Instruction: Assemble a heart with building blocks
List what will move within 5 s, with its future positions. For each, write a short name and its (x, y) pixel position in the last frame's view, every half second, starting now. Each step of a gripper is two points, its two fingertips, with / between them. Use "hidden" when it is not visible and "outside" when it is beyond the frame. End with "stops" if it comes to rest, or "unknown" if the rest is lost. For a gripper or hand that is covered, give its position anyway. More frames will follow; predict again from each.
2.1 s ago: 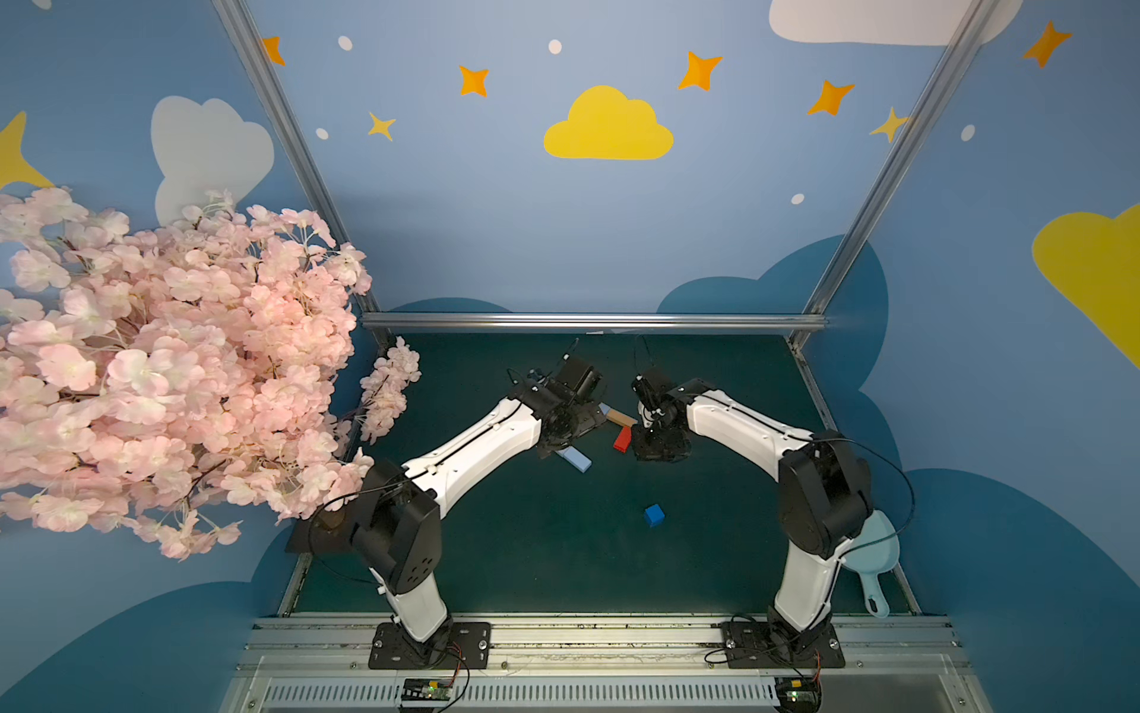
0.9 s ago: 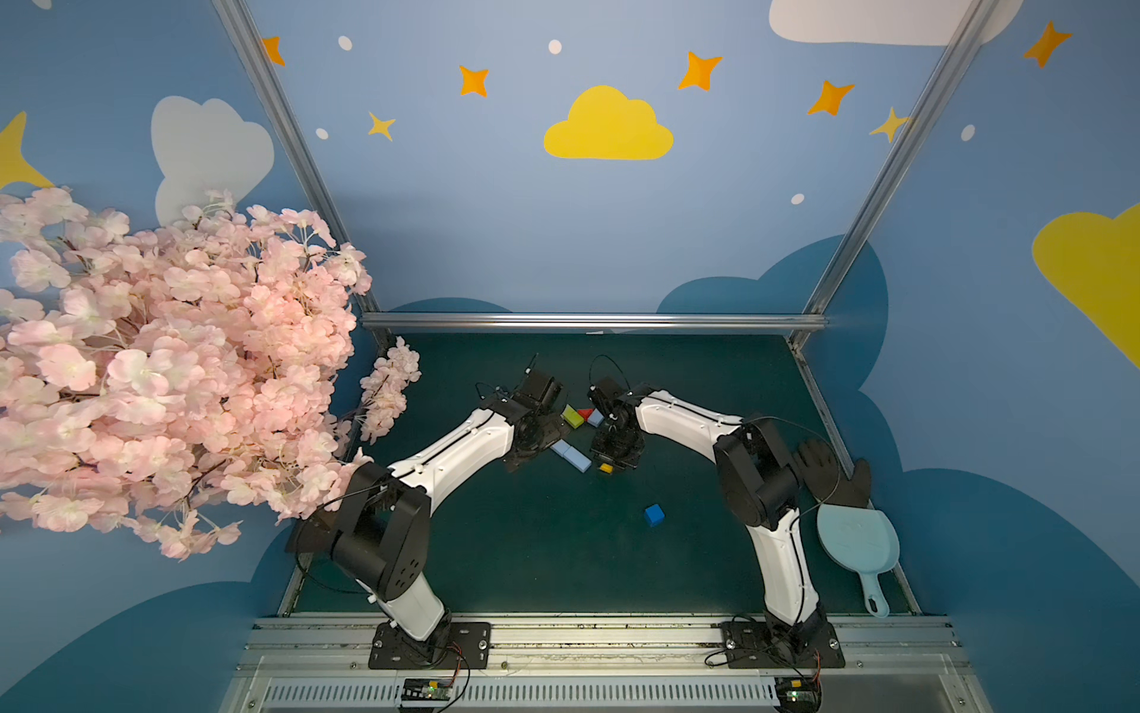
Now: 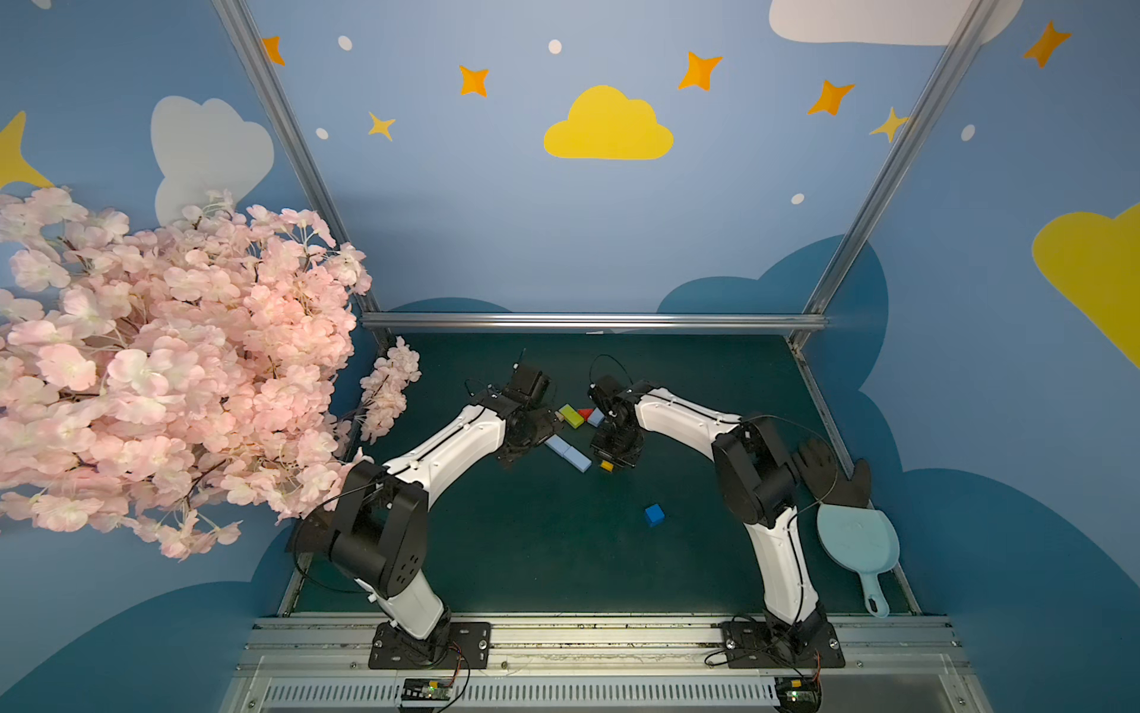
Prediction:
right gripper: (598, 458)/(620, 463) (600, 458)/(622, 465) (600, 458)/(622, 465) (600, 458)/(623, 467) (603, 458)/(628, 468) (606, 451)/(629, 460) (607, 450)/(630, 459) (603, 447)/(627, 456) (605, 447)/(631, 456) (641, 459)/(675, 467) (645, 492)/(675, 495)

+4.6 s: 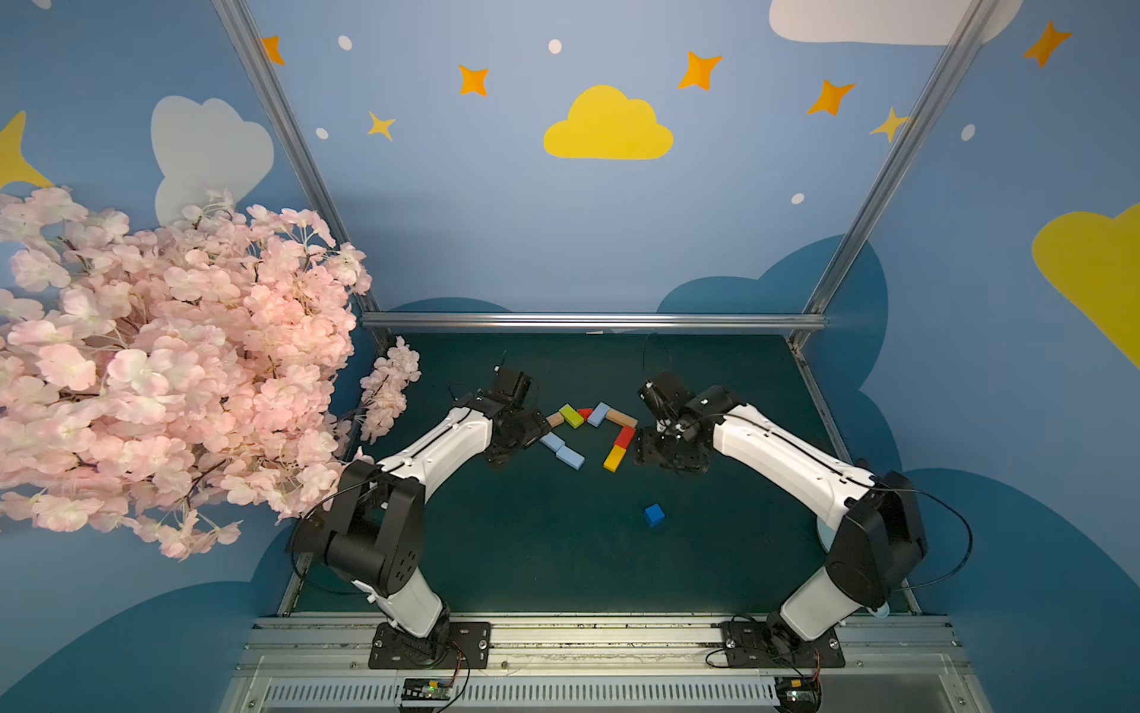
dark blue cube: (654, 515) (654, 515) hidden hidden hidden hidden (597, 471) stops
left gripper: (493, 463)/(541, 435) (496, 471)/(543, 440) (496, 476)/(542, 444) (494, 479)/(540, 448) (491, 477)/(537, 446) (488, 476)/(535, 446) (488, 476)/(534, 444) (488, 472)/(536, 440) (484, 470)/(513, 444) (477, 469)/(477, 453) (479, 465)/(479, 449)
right gripper: (648, 462)/(684, 469) (645, 500)/(673, 502) (627, 503)/(650, 500) (600, 482)/(621, 474) (589, 476)/(609, 466) (588, 475)/(607, 464) (585, 473)/(607, 461) (583, 447)/(603, 437) (643, 455)/(655, 442) (725, 492)/(727, 472) (725, 478)/(726, 460)

